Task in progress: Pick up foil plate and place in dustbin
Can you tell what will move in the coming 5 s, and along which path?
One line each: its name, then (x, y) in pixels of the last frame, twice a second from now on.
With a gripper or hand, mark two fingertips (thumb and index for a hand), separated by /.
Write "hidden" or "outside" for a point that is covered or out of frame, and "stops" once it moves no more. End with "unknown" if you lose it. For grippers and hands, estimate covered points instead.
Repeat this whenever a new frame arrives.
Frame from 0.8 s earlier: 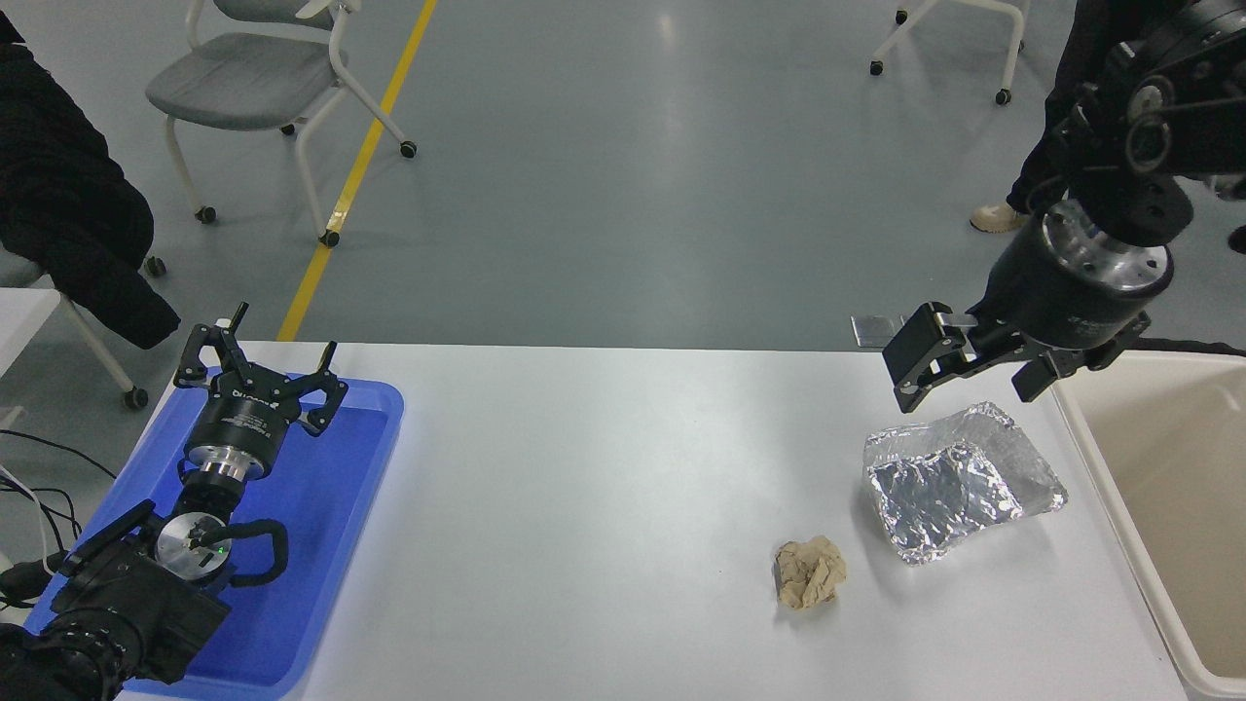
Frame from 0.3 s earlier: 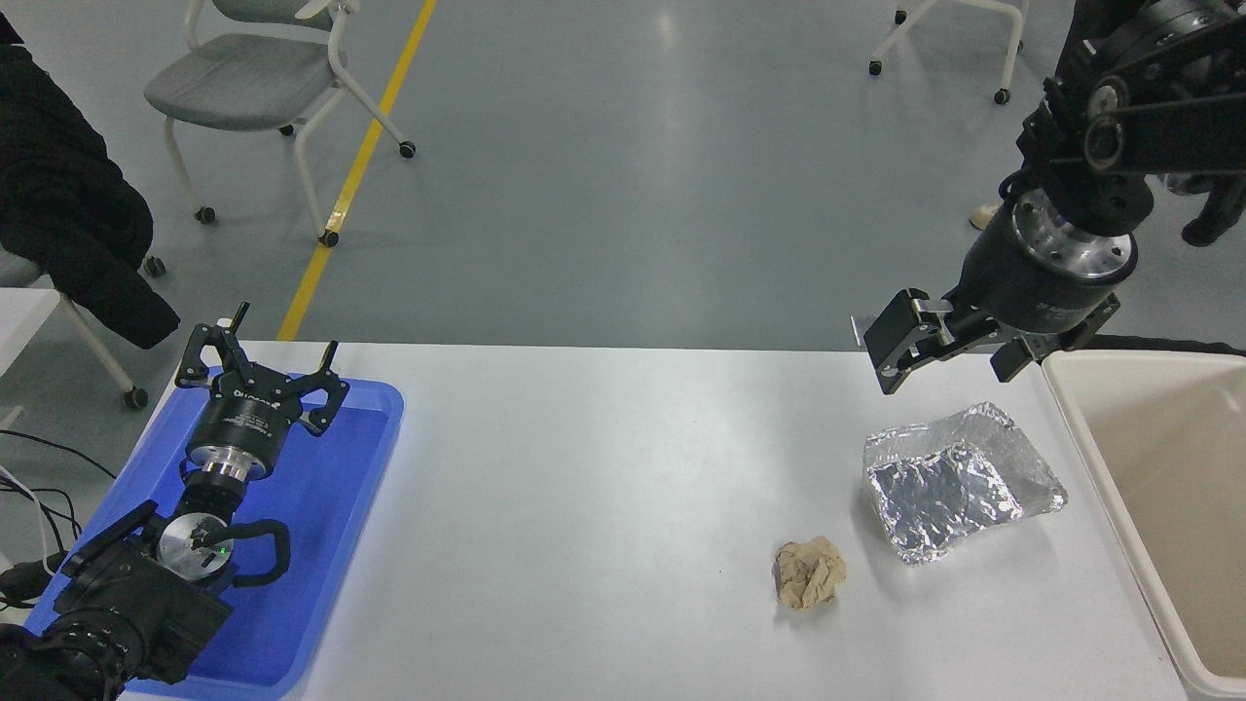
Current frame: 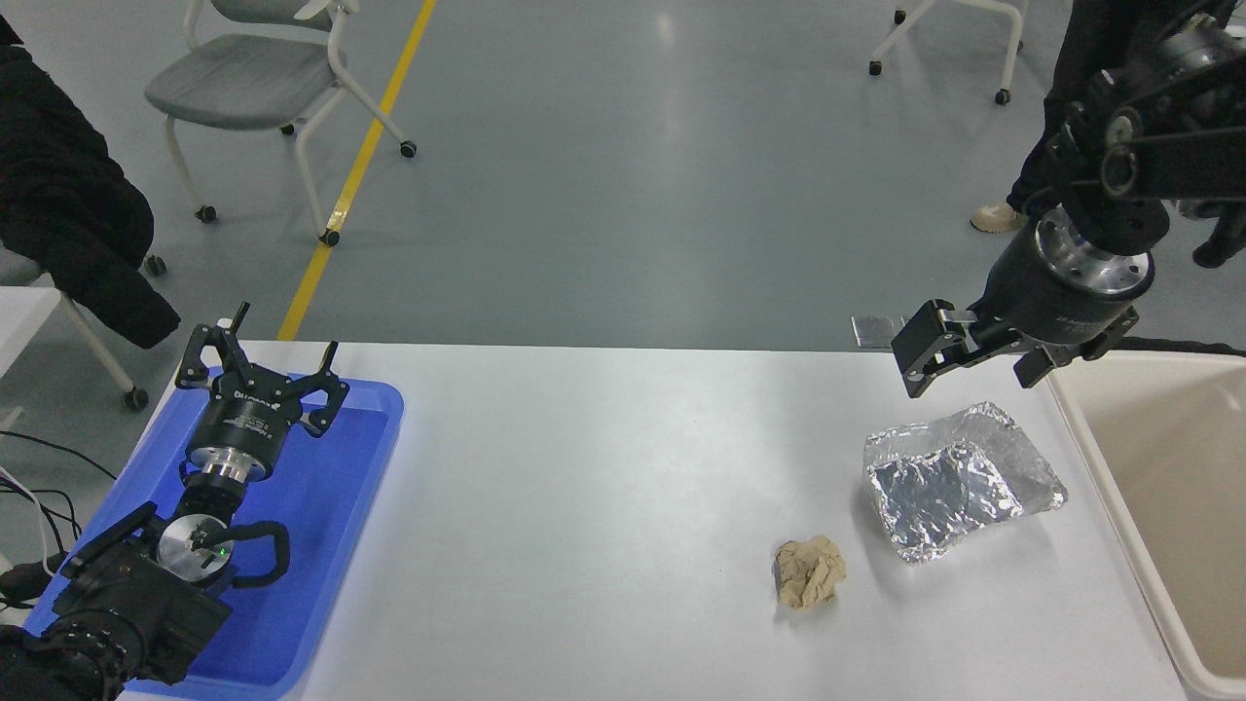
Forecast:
silver foil plate: (962, 483) (962, 483) (962, 483) (962, 483) (957, 479) (947, 483) (960, 437) (989, 344) (1054, 276) (1179, 293) (1236, 174)
robot's right gripper: (922, 389)/(1025, 380) (1014, 393)/(1112, 393) (1068, 469)/(1165, 482) (982, 497)/(1064, 527) (961, 514)/(997, 532) (982, 522)/(982, 522) (1010, 469)/(1010, 469) (1050, 351)/(1050, 351) (1091, 280)/(1091, 280) outside outside

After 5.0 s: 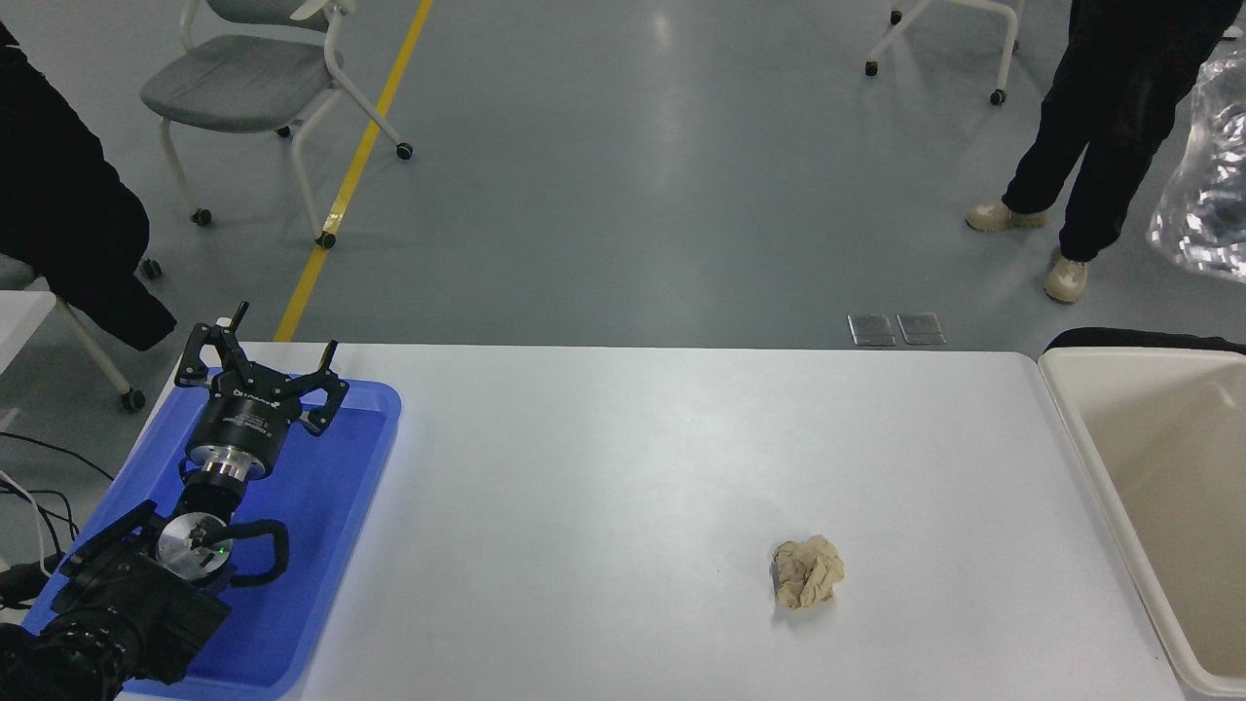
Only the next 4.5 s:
silver foil plate: (1236, 167) (1217, 468) (1210, 469) (1207, 464) (1194, 506) (1174, 578) hidden hidden hidden hidden
passerby's hand: outside (1112, 12)/(1125, 19) (1143, 32)/(1155, 39) (1077, 57)/(1090, 63) (945, 66)/(957, 72) (871, 40)/(880, 46) (800, 28)/(805, 36) (693, 46)/(700, 53) (607, 47)/(615, 57) outside
robot's right gripper: outside outside outside outside outside outside (1182, 432)/outside (1115, 389)/(1221, 391) (982, 348)/(1085, 346) (849, 328)/(952, 319)

